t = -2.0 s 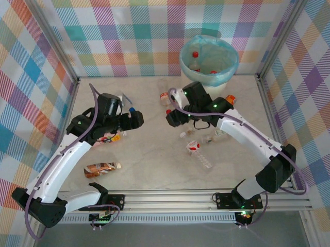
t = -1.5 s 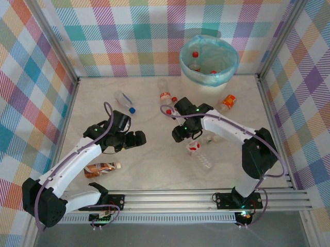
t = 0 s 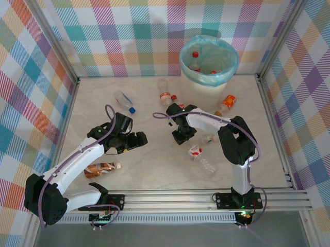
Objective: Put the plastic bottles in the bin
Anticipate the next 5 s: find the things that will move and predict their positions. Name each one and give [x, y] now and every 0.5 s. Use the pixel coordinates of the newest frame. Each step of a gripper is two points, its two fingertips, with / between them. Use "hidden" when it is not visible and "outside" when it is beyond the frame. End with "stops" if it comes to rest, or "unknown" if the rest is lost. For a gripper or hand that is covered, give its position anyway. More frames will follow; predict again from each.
clear bottle with white cap and red-white label: [200, 157] [196, 123] [195, 88] [201, 57] hidden hidden hidden hidden hidden hidden hidden
orange-label bottle: [226, 105] [226, 105] [226, 105] [226, 106] [227, 106] [228, 107] [236, 113] [246, 122] [257, 129] [267, 140] [274, 148]
white bin with blue liner: [207, 72] [207, 72] [207, 72] [208, 72] [211, 73] [213, 75] [217, 76] [222, 77] stops
robot's left gripper: [130, 147]/[144, 142] [132, 135]/[146, 130] [142, 95]/[157, 91] [161, 71]/[175, 68] [173, 77]/[187, 74] [172, 80]/[186, 77] [171, 82]/[185, 79] [172, 81]/[186, 78] [173, 82]/[187, 79] stops
robot's right gripper: [181, 142]/[186, 138] [175, 123]/[180, 120] [181, 53]/[187, 49] [191, 18]/[198, 15] [194, 31]/[201, 29] [199, 38]/[206, 37] [199, 40]/[205, 40] [196, 32]/[202, 31] [203, 31]/[211, 30] [200, 43]/[213, 42] [208, 36]/[224, 39]

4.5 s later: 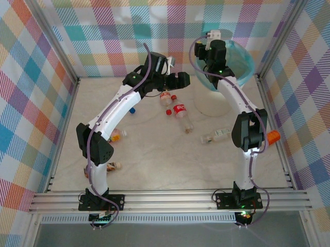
orange-label bottle: [267, 140] [274, 148] [282, 155] [290, 163] [290, 163] [290, 163] hidden hidden [279, 159] [269, 134] [253, 93]
robot's left gripper: [174, 84]/[188, 81] [172, 84]/[187, 82] [159, 84]/[174, 84] [159, 92]/[175, 92] [159, 95]/[175, 95] [159, 95]/[175, 96] [159, 96]/[175, 97] [159, 96]/[175, 97] [159, 96]/[174, 97] [158, 95]/[173, 95] [156, 88]/[171, 88]
robot's right gripper: [200, 43]/[213, 42] [208, 36]/[225, 39] [254, 97]/[269, 108] [274, 133]/[285, 147] [282, 148]/[289, 164] [283, 152]/[291, 170] [284, 158]/[290, 175] [282, 156]/[287, 170] [282, 149]/[286, 160] [274, 133]/[279, 142] [260, 96]/[268, 104]

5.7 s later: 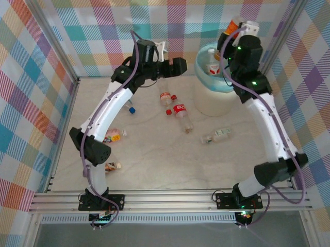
clear bottle with white cap and red-white label: [213, 67] hidden hidden hidden hidden hidden hidden hidden hidden hidden [218, 82]
orange-label bottle: [229, 35] [225, 39] [220, 43] [216, 47] hidden hidden hidden hidden hidden hidden hidden
robot's left gripper: [172, 68]/[185, 65] [177, 71]/[190, 67] [177, 73]/[190, 69] [174, 78]/[187, 75] [173, 78]/[186, 74] [173, 80]/[186, 76] [170, 81]/[183, 77] [169, 79]/[182, 75] [159, 85]/[173, 83] [170, 115]/[182, 126] [183, 135]/[187, 155]
robot's right gripper: [227, 34]/[238, 37] [221, 39]/[232, 41] [206, 38]/[217, 38] [203, 47]/[218, 47] [205, 43]/[222, 45] [203, 44]/[218, 47] [213, 56]/[225, 60] [209, 49]/[224, 55] [201, 78]/[219, 82] [217, 128]/[235, 137] [219, 131]/[233, 143]

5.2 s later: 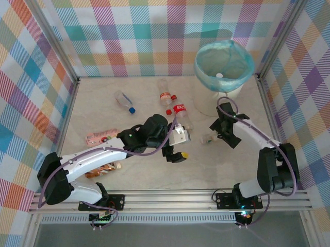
clear bottle with green-white label: [216, 136] [216, 136] [214, 136] [213, 137] [208, 131] [202, 95] [207, 58] hidden hidden hidden hidden
robot's left gripper: [183, 134]/[187, 154] [181, 135]/[185, 156] [181, 135]/[185, 156] [176, 127]/[184, 146] [170, 109]/[183, 127] [153, 68]/[174, 74] [167, 60]/[184, 60] [168, 70]/[185, 70] [166, 73]/[183, 73] [161, 74]/[178, 73] [161, 73]/[178, 72]
robot's right gripper: [217, 129]/[231, 142] [216, 128]/[229, 141] [221, 128]/[230, 137] [220, 126]/[228, 135] [212, 121]/[221, 127] [204, 75]/[215, 79] [211, 19]/[225, 19] [211, 33]/[222, 31] [207, 39]/[218, 38] [204, 54]/[220, 53] [213, 58]/[226, 59]

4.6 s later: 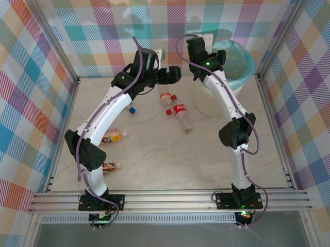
large cola bottle with red label: [182, 114] [182, 114] [182, 114] [182, 114] [182, 114] [182, 114] [182, 113] [182, 110] [182, 108] [197, 83] [216, 53]
robot's left gripper: [161, 73]/[177, 72] [161, 74]/[178, 73] [160, 75]/[176, 74] [144, 85]/[162, 83] [121, 122]/[140, 120] [113, 150]/[130, 144] [120, 149]/[137, 143] [122, 147]/[138, 141] [124, 142]/[140, 136] [123, 136]/[139, 130] [128, 111]/[145, 105]
robot's right gripper: [205, 54]/[222, 54] [216, 63]/[228, 65] [211, 66]/[224, 68] [186, 70]/[203, 70] [149, 109]/[163, 103] [142, 134]/[153, 126] [174, 116]/[190, 112] [179, 122]/[193, 119] [183, 124]/[193, 122] [186, 114]/[196, 112] [195, 70]/[206, 69]

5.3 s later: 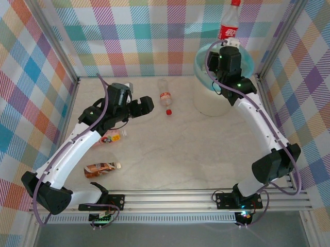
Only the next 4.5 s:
large cola bottle with red label: [227, 35] [222, 49] [218, 59] stops
brown-label bottle: [101, 169] [101, 169] [101, 169] [101, 169] [101, 169] [101, 169] [101, 169] [101, 169] [99, 163] [93, 159]
robot's left gripper: [133, 108]/[150, 103] [135, 109]/[151, 103] [135, 109]/[151, 103] [133, 109]/[150, 105] [118, 115]/[137, 111] [97, 149]/[113, 134] [104, 165]/[111, 146] [106, 169]/[110, 151] [109, 167]/[114, 155] [107, 163]/[109, 156]
robot's right gripper: [214, 54]/[225, 56] [212, 53]/[229, 57] [211, 54]/[226, 59] [199, 63]/[212, 67] [163, 60]/[178, 59] [139, 114]/[149, 109] [161, 117]/[173, 112] [166, 124]/[177, 119] stops

